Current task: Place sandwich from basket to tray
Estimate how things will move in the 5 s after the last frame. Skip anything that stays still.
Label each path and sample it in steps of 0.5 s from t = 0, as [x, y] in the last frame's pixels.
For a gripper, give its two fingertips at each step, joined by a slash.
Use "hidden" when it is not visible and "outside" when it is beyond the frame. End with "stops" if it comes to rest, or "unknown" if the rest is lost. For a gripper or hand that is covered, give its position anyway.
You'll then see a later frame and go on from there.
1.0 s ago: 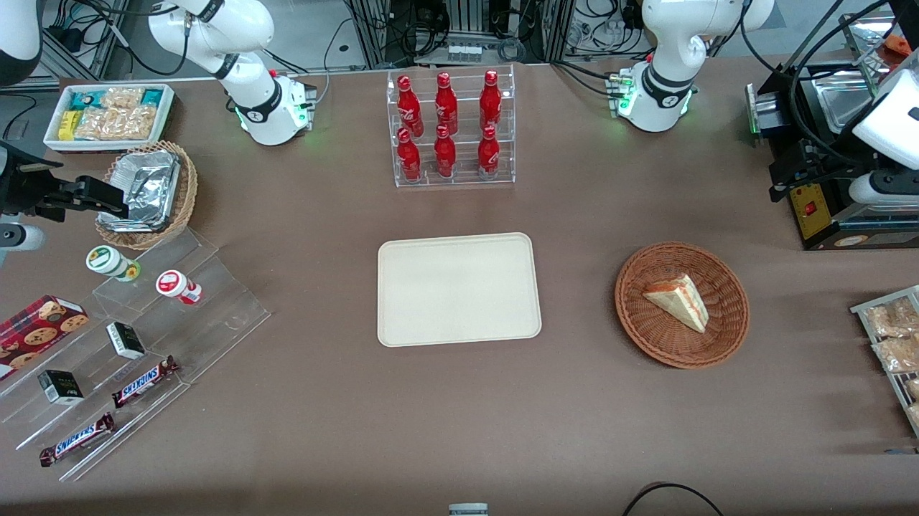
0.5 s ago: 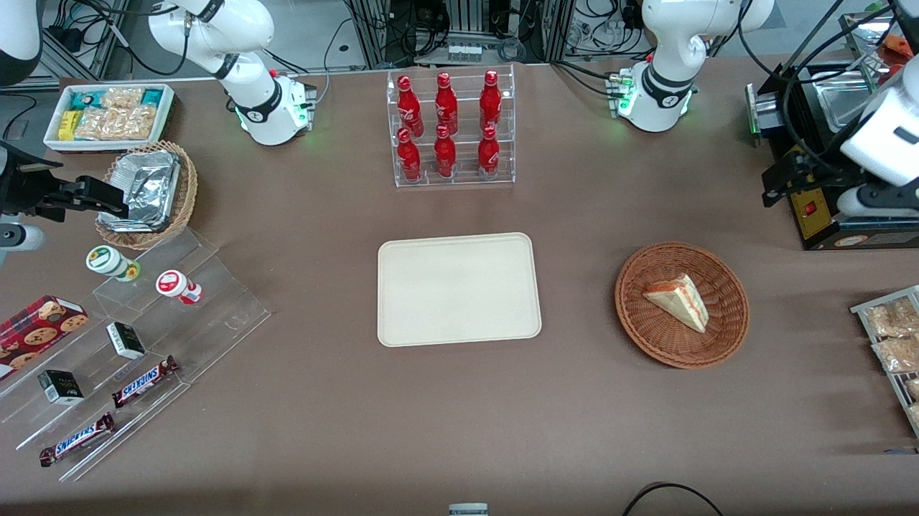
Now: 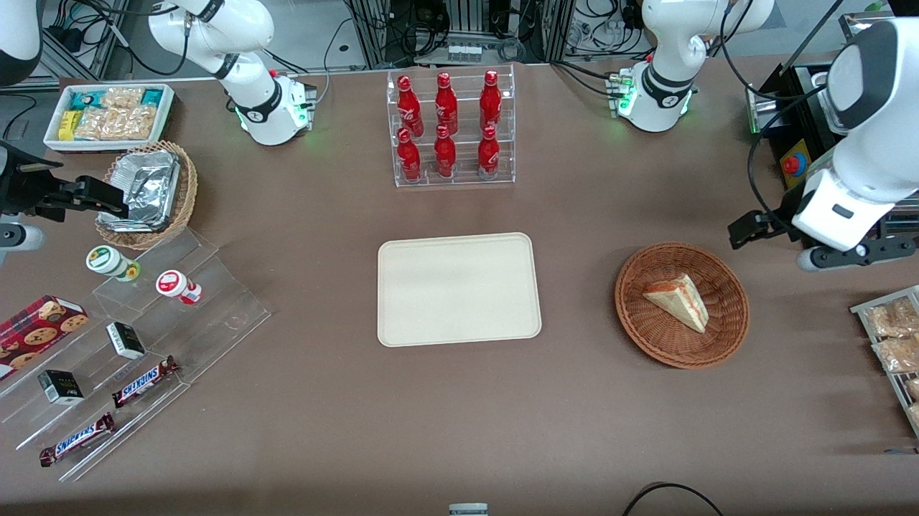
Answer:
triangular sandwich: [679, 301] [679, 301] [679, 301] [679, 301] [679, 301] [679, 301] [679, 301] [679, 304] [691, 305] [669, 309] [584, 309]
gripper: [736, 244]/[788, 236] [712, 273]/[752, 253] [697, 280]/[729, 256] [688, 295]/[716, 270] [676, 305]/[702, 280] [668, 304]/[694, 280] [665, 302]/[690, 278] [671, 297]/[681, 288] [684, 298]/[689, 294] [678, 294]/[684, 290] [569, 284]/[575, 281]

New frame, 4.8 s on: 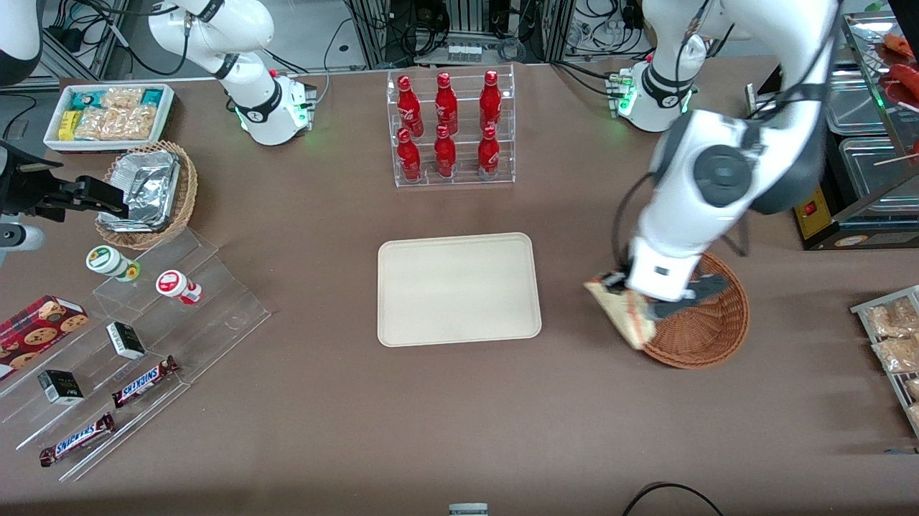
triangular sandwich: [622, 311] [524, 306] [463, 295] [459, 291] [457, 287] stops
gripper: [616, 290]/[622, 287] [516, 275]/[523, 274] [459, 267]/[466, 267] [451, 267]/[458, 267] [447, 265]/[457, 266] [425, 268]/[464, 270] [455, 271]/[502, 264] [548, 270]/[597, 254] [652, 262]/[704, 249] [736, 239]/[791, 231] [777, 218]/[834, 215]

